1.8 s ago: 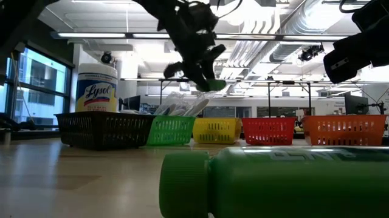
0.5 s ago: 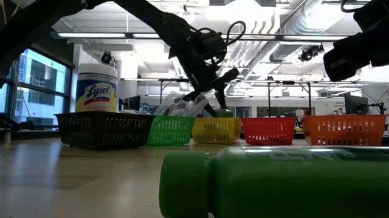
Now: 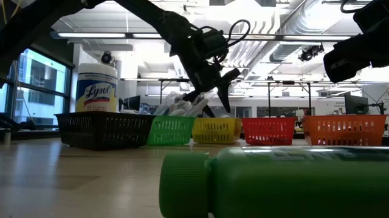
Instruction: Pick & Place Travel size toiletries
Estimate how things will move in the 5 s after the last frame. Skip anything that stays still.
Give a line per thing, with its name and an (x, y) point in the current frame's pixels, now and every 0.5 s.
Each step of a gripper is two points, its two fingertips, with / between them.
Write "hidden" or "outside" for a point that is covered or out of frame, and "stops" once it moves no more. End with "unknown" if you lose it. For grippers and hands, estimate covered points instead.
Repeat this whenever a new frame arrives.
black comb in plastic wrapper: hidden hidden hidden hidden hidden hidden hidden hidden (134, 192) (156, 189) (157, 189)
green shampoo bottle: (286, 184) (286, 184) (286, 184) (286, 184) (286, 184) (286, 184) (286, 184) (286, 184) (296, 181) (311, 180) (313, 180)
robot's left gripper: (226, 109)/(214, 116) (225, 69)/(211, 76) outside outside outside outside outside outside (90, 190)/(90, 190) (111, 173)/(111, 173) (103, 144)/(103, 144)

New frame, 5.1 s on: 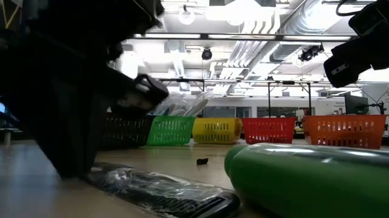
black comb in plastic wrapper: (158, 190) (161, 186) (208, 165) (224, 156) stops
green shampoo bottle: (313, 180) (315, 181) (323, 181) stops
robot's left gripper: (100, 166)/(100, 166) (162, 164)/(162, 164) (198, 158)/(198, 158) (213, 153)/(213, 153) (216, 127)/(215, 127) (196, 33)/(188, 20) (142, 7)/(141, 5) (114, 33)/(113, 32) (109, 42)/(108, 41) (107, 46)/(106, 45) (107, 46)/(106, 45)
robot's right gripper: (333, 52)/(332, 53) (333, 52)/(332, 53) (333, 56)/(333, 57) (333, 58)/(333, 59) (333, 62)/(332, 62) (328, 59)/(327, 59) (324, 61)/(323, 62) (287, 57)/(286, 57) (225, 66)/(224, 66) (221, 112)/(222, 116) (232, 110)/(236, 122)

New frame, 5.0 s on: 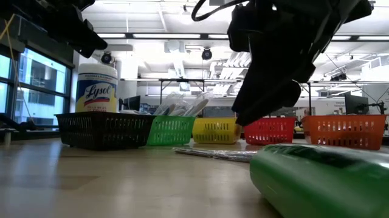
black comb in plastic wrapper: (222, 155) (222, 155) (222, 155) (222, 155) (226, 154) (241, 154) (281, 158) stops
robot's right gripper: (232, 110)/(236, 122) (220, 100)/(223, 112) (217, 118)/(222, 127) (212, 143)/(221, 143) (244, 163)/(250, 159) (273, 172)/(271, 164) (323, 169)/(302, 161) (331, 148)/(307, 144) (328, 147)/(310, 144) (325, 147)/(308, 144) (338, 150)/(325, 148)

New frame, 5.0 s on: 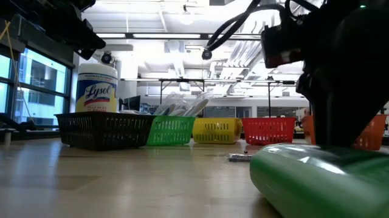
black comb in plastic wrapper: (284, 159) (285, 159) (285, 159) (274, 157) (267, 154) (270, 152) (267, 136) (281, 105) (273, 83) (268, 65) (269, 92)
robot's left gripper: (105, 45)/(104, 44) (105, 45)/(104, 44) (104, 46)/(103, 45) (104, 46)/(103, 45) (103, 49)/(102, 48) (103, 49)/(102, 48) (103, 49)/(102, 48) (103, 49)/(102, 48) (103, 49)/(102, 48) (102, 50)/(101, 49) (100, 53)/(99, 52)
robot's right gripper: (338, 150)/(325, 148) (347, 168)/(334, 164) (351, 192)/(333, 180) (329, 184)/(325, 180) (316, 167)/(316, 167) (311, 149)/(311, 149) (295, 123)/(295, 123) (283, 85)/(283, 85) (269, 55)/(269, 55) (263, 43)/(263, 43) (264, 67)/(264, 67)

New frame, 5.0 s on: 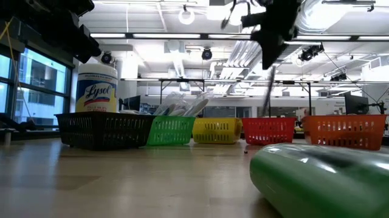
black comb in plastic wrapper: (269, 92) (278, 123) (278, 123) (278, 123) (280, 124) (283, 125) (271, 123) (263, 120) (263, 122) (263, 124) (262, 126)
red basket: (269, 131) (269, 131) (269, 131) (269, 131) (269, 131) (270, 131) (264, 131) (260, 131) stops
robot's right gripper: (264, 67)/(264, 67) (261, 99)/(261, 99) (262, 109)/(262, 109) (276, 114)/(277, 114) (281, 117)/(283, 119) (288, 132)/(290, 130) (271, 122)/(275, 121) (268, 121)/(273, 121) (262, 132)/(271, 132) (256, 117)/(268, 118) (257, 108)/(257, 108)

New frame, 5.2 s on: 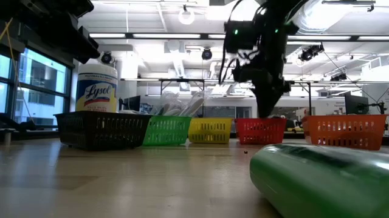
robot's right gripper: (261, 119)/(262, 119) (259, 125)/(259, 124) (260, 113)/(261, 113) (261, 125)/(268, 124) (266, 131)/(268, 130) (264, 126)/(264, 126) (256, 123)/(262, 124) (268, 107)/(269, 105) (284, 91)/(281, 90) (271, 110)/(268, 110) (272, 130)/(271, 127)

